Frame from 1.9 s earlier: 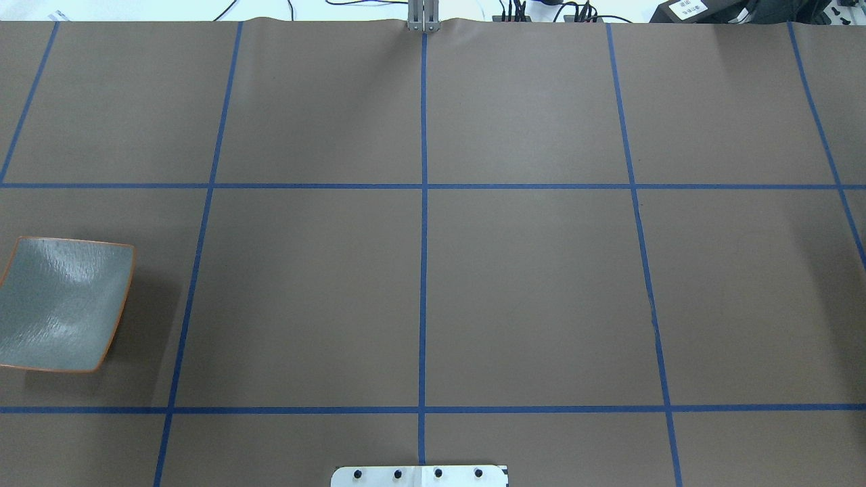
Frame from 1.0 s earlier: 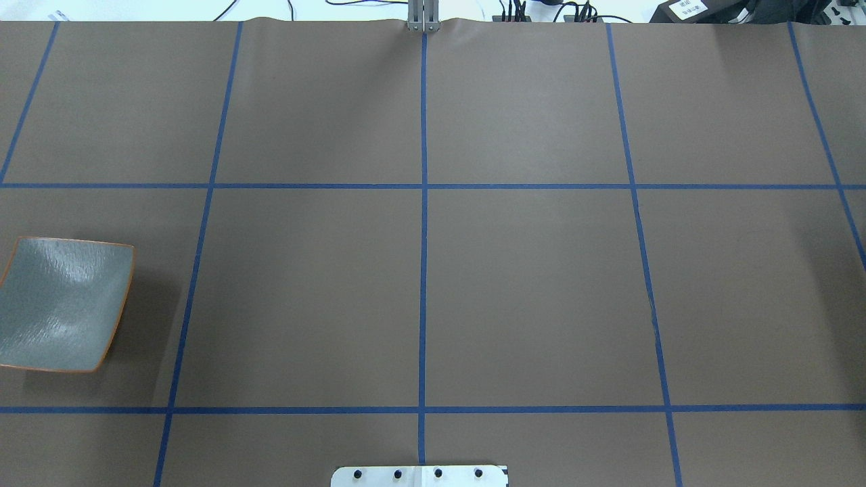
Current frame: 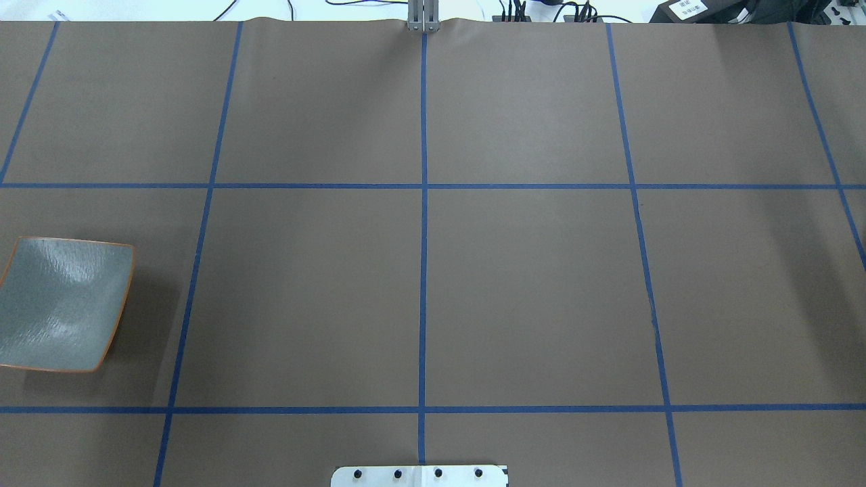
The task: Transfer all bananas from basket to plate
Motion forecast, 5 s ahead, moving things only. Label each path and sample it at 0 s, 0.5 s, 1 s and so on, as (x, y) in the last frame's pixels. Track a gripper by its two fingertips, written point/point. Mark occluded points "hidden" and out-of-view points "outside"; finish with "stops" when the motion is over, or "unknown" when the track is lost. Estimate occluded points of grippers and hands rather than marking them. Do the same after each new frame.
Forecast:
yellow banana: hidden hidden (762, 149) (692, 164) (561, 193) (472, 208) (415, 211) (383, 209) (362, 206) (350, 202) (348, 202)
robot's left gripper: outside outside outside (79, 116)/(128, 80) (191, 128)/(242, 91) (262, 137)/(315, 100) (290, 132)/(338, 95) (305, 138)/(351, 99) (329, 160)/(374, 122) (336, 171)/(379, 133) (347, 169)/(376, 143)
robot's right gripper: outside outside (836, 158)/(857, 151) (673, 153)/(695, 147) (550, 190)/(574, 185) (458, 211)/(484, 207) (408, 210)/(436, 210) (376, 208)/(403, 211) (349, 199)/(377, 204) (340, 194)/(369, 200) (340, 194)/(368, 200)

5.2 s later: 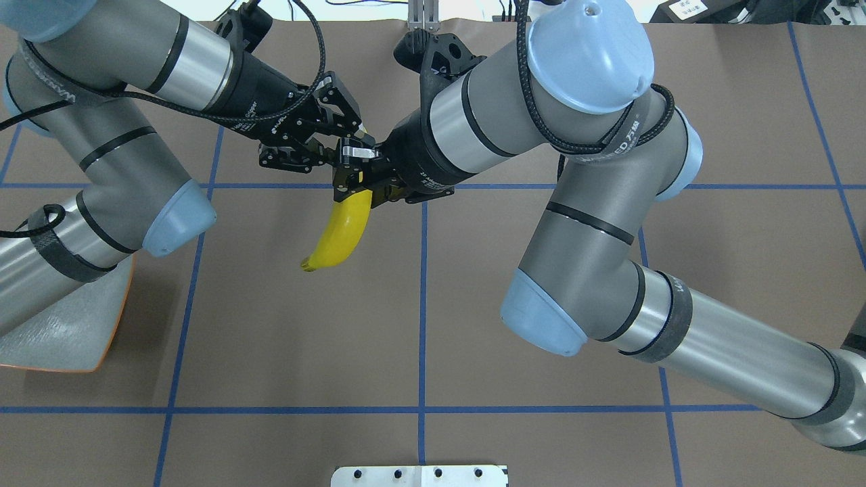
yellow banana: (348, 202) (341, 206) (317, 215) (173, 216) (98, 234) (46, 254) (29, 279) (28, 292) (32, 299) (48, 295) (64, 291)
robot's left gripper: (352, 166)/(373, 147) (352, 165)/(372, 147) (311, 179)/(330, 162) (190, 181)/(207, 166) (93, 200)/(111, 188) (41, 229)/(62, 223) (29, 249)/(53, 244) (31, 263)/(55, 259) (30, 265)/(58, 261) (14, 264)/(67, 257) (26, 247)/(78, 240)
robot's right gripper: (339, 194)/(367, 199) (331, 188)/(379, 198) (377, 186)/(436, 200) (440, 180)/(492, 196) (467, 178)/(517, 195) (476, 178)/(525, 194) (477, 179)/(527, 196) (477, 180)/(526, 197) (476, 180)/(525, 198) (475, 181)/(524, 199) (504, 181)/(552, 199)

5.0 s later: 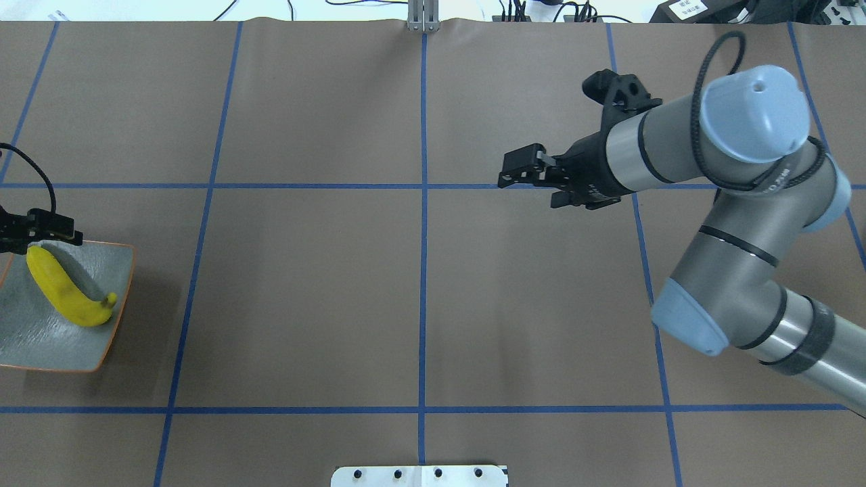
robot's left gripper: (26, 250)/(77, 242) (30, 217)/(78, 206) (33, 212)/(81, 201) (34, 211)/(82, 199) (34, 210)/(82, 199) (35, 210)/(83, 197) stops
robot's right gripper: (499, 181)/(547, 200) (640, 164)/(687, 178) (805, 149)/(855, 157) outside outside outside outside outside outside outside outside

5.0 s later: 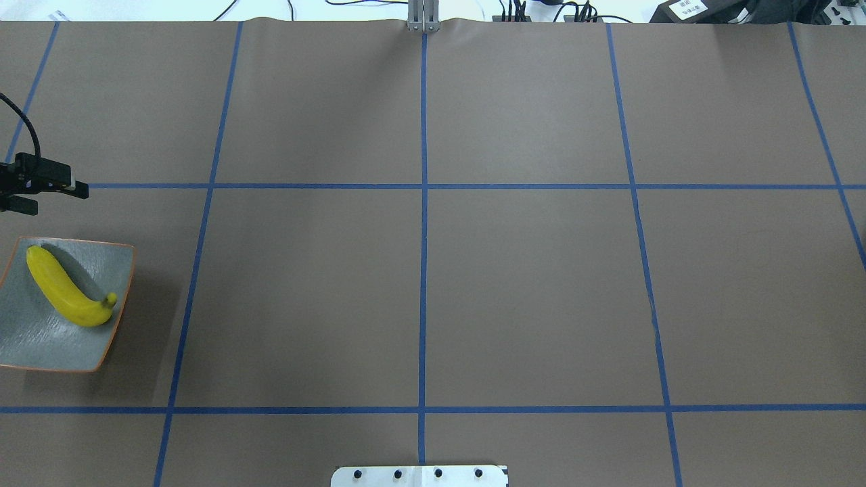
yellow banana: hidden hidden hidden hidden hidden hidden (711, 152) (553, 192) (451, 211) (401, 210) (390, 210)
robot's left gripper: (39, 207)/(86, 192) (39, 207)/(86, 191) (40, 207)/(87, 191) (42, 206)/(89, 191) (65, 188)/(111, 170) (121, 145)/(164, 119) (191, 125)/(233, 95) (258, 140)/(302, 110) (301, 156)/(348, 128) (328, 169)/(376, 138) (352, 179)/(402, 147)
robot's right gripper: outside outside outside outside outside (842, 162)/(852, 154) (640, 188)/(653, 181) (517, 230)/(534, 220) (433, 258)/(453, 245) (394, 252)/(416, 238) (378, 251)/(401, 238)

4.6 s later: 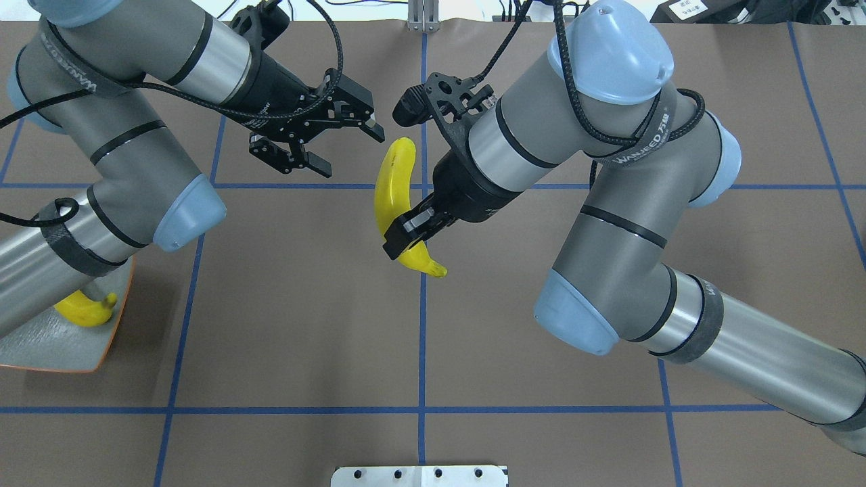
yellow banana: (398, 210) (389, 210) (385, 212) (384, 212) (383, 212) (344, 206) (277, 197) (171, 211) (84, 239) (56, 257) (36, 271)
robot's left gripper: (331, 170)/(380, 138) (353, 180)/(403, 148) (363, 181)/(404, 154) (377, 176)/(401, 161) (377, 176)/(399, 162) (363, 180)/(384, 166) (276, 166)/(295, 152) (142, 188)/(159, 175) (85, 209)/(101, 194) (58, 218)/(74, 202) (33, 240)/(48, 227)
robot's right gripper: (391, 252)/(413, 238) (377, 251)/(400, 238) (376, 253)/(398, 240) (375, 254)/(397, 241) (382, 253)/(406, 241) (417, 245)/(460, 223) (508, 225)/(546, 210) (566, 220)/(603, 209) (617, 214)/(655, 209) (631, 214)/(669, 210) (634, 216)/(673, 212)

